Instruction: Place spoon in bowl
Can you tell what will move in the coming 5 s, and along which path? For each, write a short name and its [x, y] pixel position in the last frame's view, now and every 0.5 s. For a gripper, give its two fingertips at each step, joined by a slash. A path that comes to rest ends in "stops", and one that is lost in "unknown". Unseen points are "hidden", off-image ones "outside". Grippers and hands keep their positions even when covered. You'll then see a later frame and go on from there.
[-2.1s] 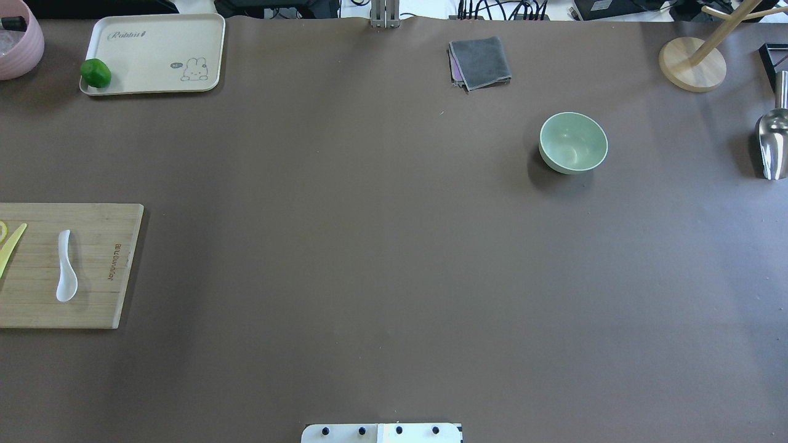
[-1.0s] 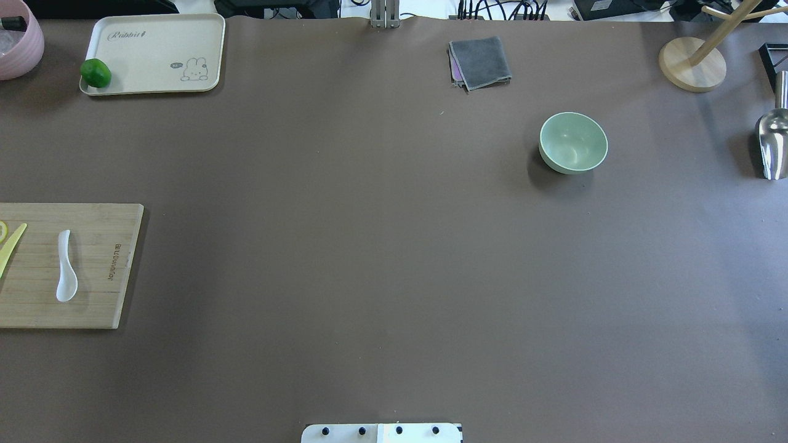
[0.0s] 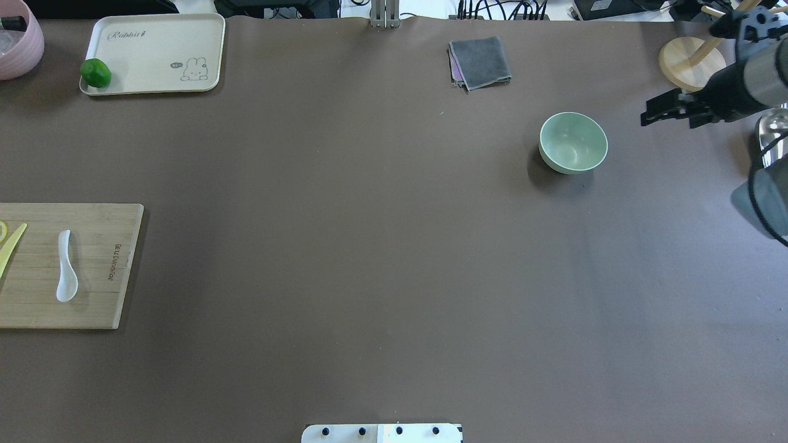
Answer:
light green bowl: [574, 143] [574, 143] [571, 143] [535, 140] [409, 169] [359, 225] stops
robot's left gripper: outside outside outside outside outside outside outside outside/[35, 199] [33, 240]/[70, 231] [48, 251]/[77, 244] [56, 253]/[78, 248]
robot's right gripper: [639, 122]/[685, 124] [584, 143]/[622, 150] [578, 152]/[599, 157] [549, 150]/[551, 150] [432, 183]/[433, 184] [388, 236]/[390, 238] [385, 202]/[411, 214] [491, 125]/[541, 138] [622, 104]/[673, 109] [697, 104]/[748, 105] [707, 108]/[758, 110]

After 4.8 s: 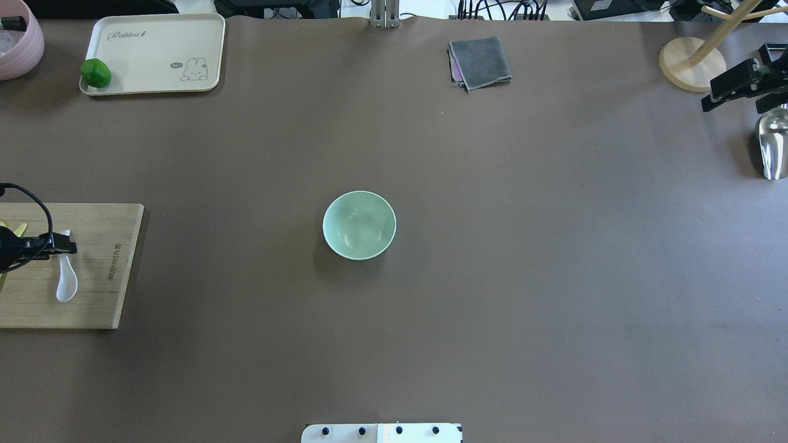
white soup spoon: [67, 267] [75, 261] [111, 241] [236, 212] [332, 208] [347, 213] [353, 215] stops
robot's left gripper: [52, 253]/[78, 248] [68, 248]/[75, 246] [116, 219]/[123, 216] [239, 183]/[246, 179] [336, 194]/[343, 189] [331, 205]/[360, 186] [250, 201]/[299, 187] [47, 150]/[113, 159] outside outside outside
robot's right gripper: [705, 107]/[756, 108] [711, 111]/[762, 113] [732, 130]/[784, 132] [786, 170]/outside outside outside outside outside outside outside outside

